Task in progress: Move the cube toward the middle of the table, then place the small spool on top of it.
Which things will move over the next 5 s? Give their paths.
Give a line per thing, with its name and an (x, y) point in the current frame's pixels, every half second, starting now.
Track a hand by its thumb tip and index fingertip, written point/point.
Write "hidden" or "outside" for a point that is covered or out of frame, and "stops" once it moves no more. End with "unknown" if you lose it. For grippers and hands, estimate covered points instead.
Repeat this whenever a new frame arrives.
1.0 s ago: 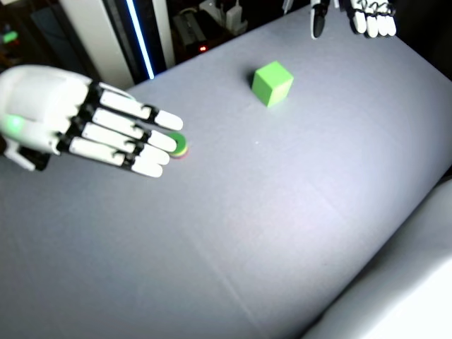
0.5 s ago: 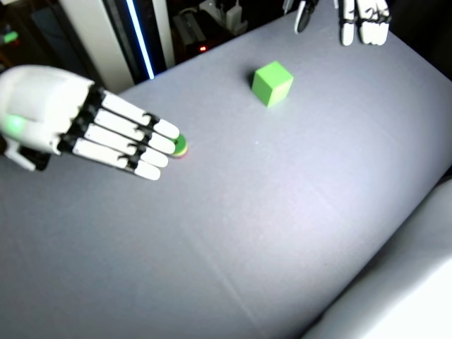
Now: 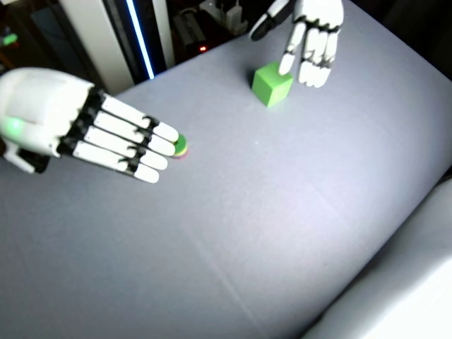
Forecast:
green cube: (273, 83) (273, 83) (275, 94) (280, 112) (285, 131) (281, 134) stops
left robot hand: (128, 114)/(176, 138) (128, 114)/(176, 138) (129, 115)/(176, 138) (130, 116)/(176, 139) (131, 117)/(176, 141) (133, 117)/(177, 140) (140, 118)/(180, 137) (155, 118)/(194, 126) (167, 124)/(203, 127) (166, 135)/(196, 142) (164, 138)/(184, 142)
right robot hand: (254, 37)/(283, 72) (258, 55)/(280, 91) (264, 74)/(282, 108) (271, 94)/(286, 125) (278, 114)/(290, 141) (275, 116)/(288, 144) (274, 108)/(293, 142) (278, 80)/(308, 108) (295, 59)/(332, 72) (298, 54)/(329, 61) (300, 53)/(334, 61)

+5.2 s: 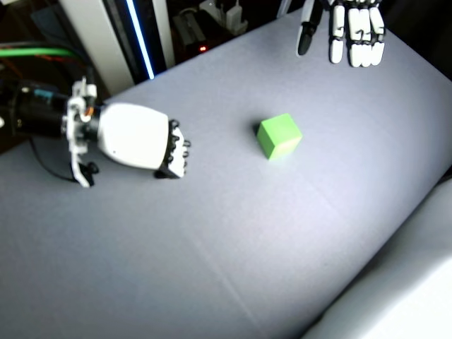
left robot hand: (164, 138)/(180, 143) (187, 135)/(205, 139) (214, 129)/(232, 134) (249, 120)/(267, 124) (280, 114)/(299, 117) (278, 119)/(297, 121) (273, 124)/(292, 128) (273, 124)/(292, 128) (273, 125)/(293, 128) (273, 126)/(294, 128) (272, 124)/(305, 122)
right robot hand: (301, 53)/(335, 61) (300, 53)/(337, 63) (299, 53)/(338, 64) (296, 51)/(335, 67) (293, 50)/(331, 71) (297, 47)/(338, 64) (299, 45)/(342, 61) (299, 45)/(342, 61) (300, 45)/(343, 60) (300, 45)/(344, 59) (301, 45)/(346, 58)

